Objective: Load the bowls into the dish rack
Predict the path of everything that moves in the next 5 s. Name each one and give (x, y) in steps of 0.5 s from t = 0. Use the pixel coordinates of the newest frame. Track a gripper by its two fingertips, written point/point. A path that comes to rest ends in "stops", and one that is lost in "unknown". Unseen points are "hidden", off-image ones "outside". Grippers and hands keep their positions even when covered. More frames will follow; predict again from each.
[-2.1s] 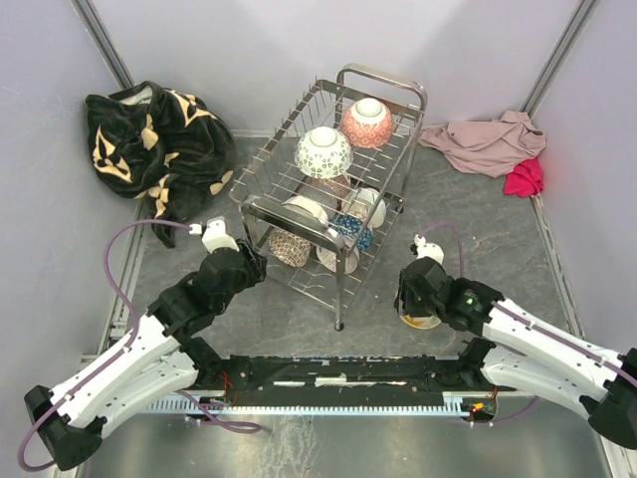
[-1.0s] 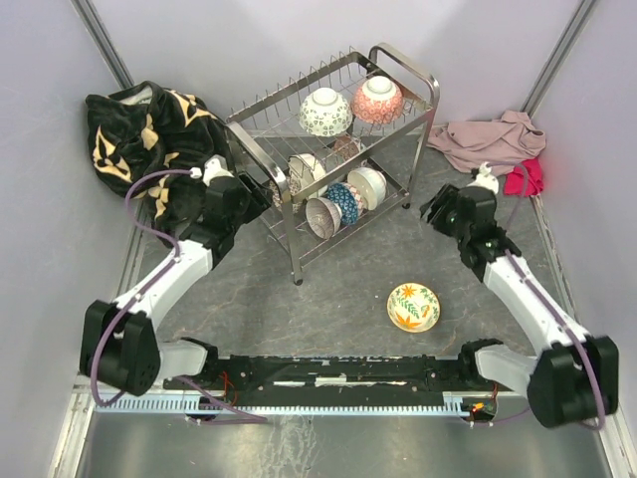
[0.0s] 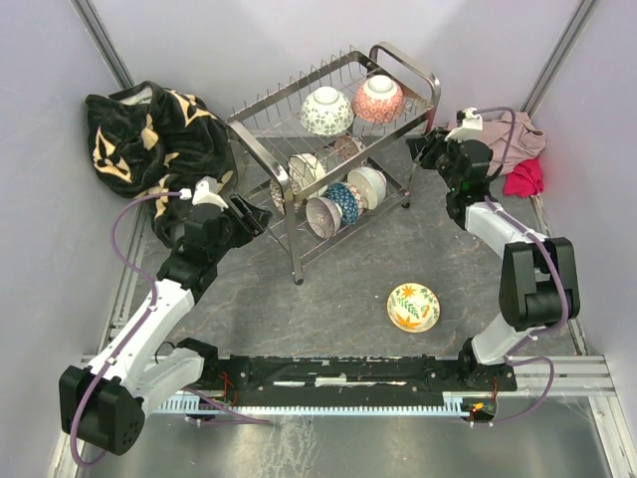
two-tier metal dish rack: (334, 155) (343, 160) (365, 171) (378, 176) (381, 176) (381, 176) (384, 169) (388, 160) stops
robot's left gripper: (252, 223)/(269, 213) (250, 227)/(266, 217) (243, 236)/(260, 228) (250, 249)/(265, 244) (274, 276)/(288, 274) (297, 278)/(307, 277) (302, 268)/(313, 265) (299, 240)/(311, 236) (283, 229)/(297, 226) (276, 241)/(290, 238) (288, 251)/(302, 249)
robot's right gripper: (410, 140)/(420, 140) (422, 154)/(429, 153) (448, 184)/(457, 186) (468, 197)/(476, 200) (467, 197)/(476, 201) (467, 196)/(476, 199) (467, 194)/(476, 197) (467, 190)/(476, 193) (456, 197)/(471, 203) (438, 235)/(454, 241) (417, 283)/(424, 287)

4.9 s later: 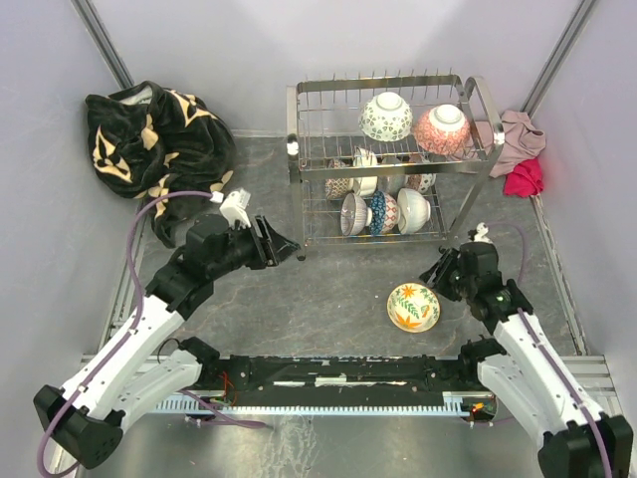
bowl with orange flowers and green leaves: (413, 307) (414, 307) (414, 307) (414, 307) (414, 307) (412, 313) (358, 299) (328, 288) stops
robot's left gripper: (284, 248)/(298, 246) (307, 266)/(323, 267) (345, 278)/(361, 283) (380, 287)/(395, 294) (387, 293)/(401, 301) (397, 302)/(397, 302) (347, 292)/(347, 292) (299, 276)/(311, 279) (310, 275)/(325, 279) (335, 294)/(350, 300) (345, 295)/(360, 302)
robot's right gripper: (420, 277)/(429, 282) (406, 293)/(412, 296) (430, 270)/(438, 273) (442, 271)/(451, 274) (443, 273)/(452, 277) (440, 278)/(450, 281) (431, 279)/(440, 282) (422, 277)/(431, 280) (420, 279)/(429, 282) (423, 281)/(432, 284) (427, 284)/(436, 287)

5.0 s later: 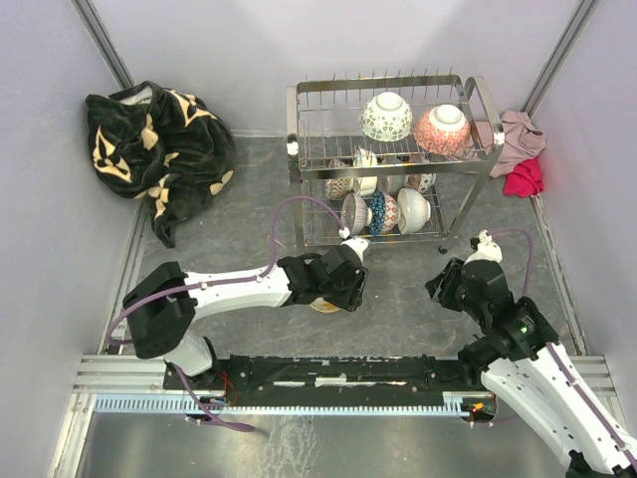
bowl with orange flowers and green leaves: (327, 289) (327, 287) (325, 280) (290, 255) (257, 224) (274, 216) (297, 210) (320, 204) (321, 211) stops
robot's left gripper: (345, 295)/(359, 302) (347, 294)/(350, 296) (342, 281)/(342, 281) (301, 255)/(301, 255) (258, 214)/(258, 214) (273, 169)/(273, 169) (308, 170)/(308, 170) (317, 189)/(317, 189) (319, 198)/(319, 198) stops
robot's right gripper: (427, 284)/(436, 287) (428, 285)/(437, 287) (427, 285)/(437, 288) (426, 286)/(435, 288) (422, 285)/(432, 287) (418, 285)/(427, 286) (412, 281)/(421, 283) (410, 279)/(419, 281) stops

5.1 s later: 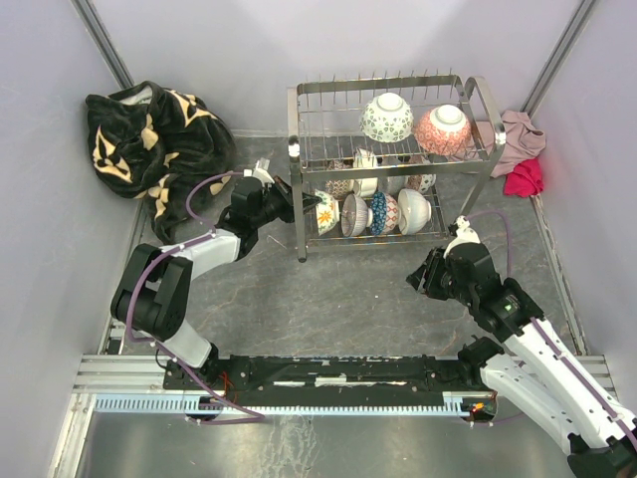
two-tier metal dish rack: (388, 160) (388, 160) (388, 161) (387, 161) (387, 162) (387, 164) (387, 164) (387, 164) (387, 164) (381, 163) (364, 159)
bowl with orange flowers and green leaves: (326, 212) (330, 214) (329, 217) (327, 219) (327, 221) (327, 223) (327, 224) (327, 224) (327, 224) (323, 222) (309, 216)
robot's left gripper: (322, 200)/(322, 200) (324, 202)/(324, 202) (322, 207)/(322, 207) (320, 208)/(320, 208) (314, 210)/(320, 205) (295, 208)/(309, 200) (259, 229)/(282, 217) (230, 234)/(255, 220) (211, 241)/(237, 229) (206, 227)/(233, 218) (204, 232)/(232, 225)
robot's right gripper: (408, 278)/(416, 280) (408, 278)/(416, 280) (408, 281)/(416, 282) (408, 281)/(416, 282) (406, 281)/(417, 283) (406, 280)/(419, 282) (429, 265)/(447, 268) (482, 250)/(503, 261) (495, 249)/(520, 272) (466, 234)/(495, 247) (449, 226)/(481, 231)

